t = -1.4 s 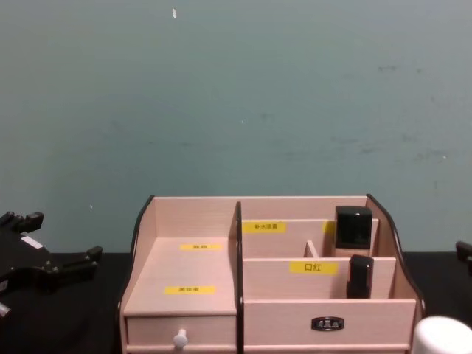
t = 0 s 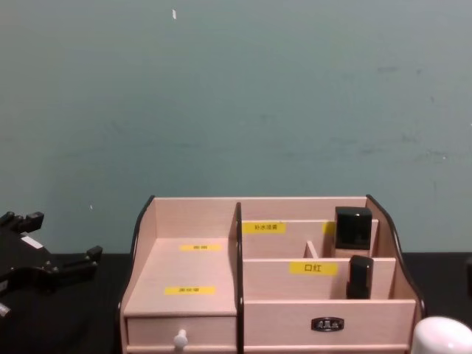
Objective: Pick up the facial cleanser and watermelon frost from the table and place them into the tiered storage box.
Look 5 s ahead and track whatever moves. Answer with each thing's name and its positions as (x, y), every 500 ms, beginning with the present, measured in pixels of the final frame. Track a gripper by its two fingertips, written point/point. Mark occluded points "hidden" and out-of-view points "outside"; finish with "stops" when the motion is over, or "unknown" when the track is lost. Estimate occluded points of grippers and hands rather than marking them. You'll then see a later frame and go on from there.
white spray bottle: (442, 342) (442, 342) (442, 342) (442, 342) (442, 342) (442, 342) (440, 340) (433, 336) (361, 243) (338, 163) (313, 168)
robot's right gripper: outside (469, 338)/outside outside outside outside outside outside outside/(400, 352) (321, 218)/(348, 196) (306, 142)/(332, 129) (279, 145)/(304, 134)

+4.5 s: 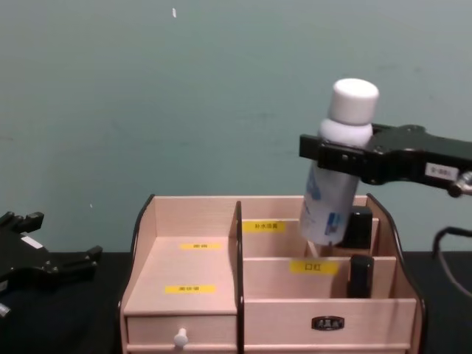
white spray bottle: (338, 163) (313, 168) (294, 178) (283, 195) (288, 210) (289, 226) stops
robot's right gripper: (306, 142)/(332, 129) (279, 145)/(304, 134) (261, 156)/(285, 145) (255, 178)/(279, 166) (259, 194)/(283, 181) (254, 194)/(291, 175) (266, 116)/(306, 95) (288, 122)/(326, 92) (297, 323)/(330, 267) outside/(312, 348) outside/(311, 353)

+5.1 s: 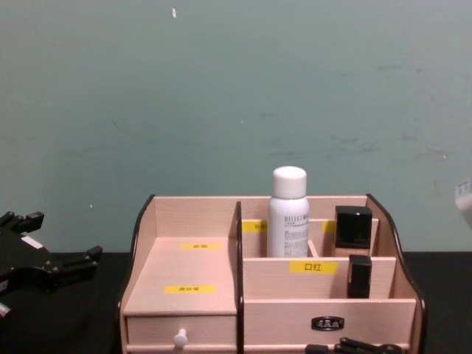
cream jar with blue lid: hidden hidden hidden hidden hidden (254, 336) (213, 248) (193, 222) (187, 237) (186, 248) (186, 257)
robot's right gripper: outside/(310, 353) outside outside outside outside outside/(255, 319) (175, 225)/(209, 197) (160, 199)/(193, 176) (155, 222)/(187, 200) (154, 238)/(185, 216) (155, 242)/(187, 220)

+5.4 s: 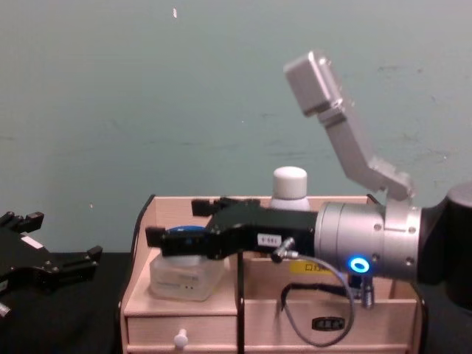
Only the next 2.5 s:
robot's right gripper: (151, 235)/(194, 207) (183, 102)/(234, 75) (382, 75)/(441, 51) (445, 175)/outside (442, 197)/outside (443, 193)/outside

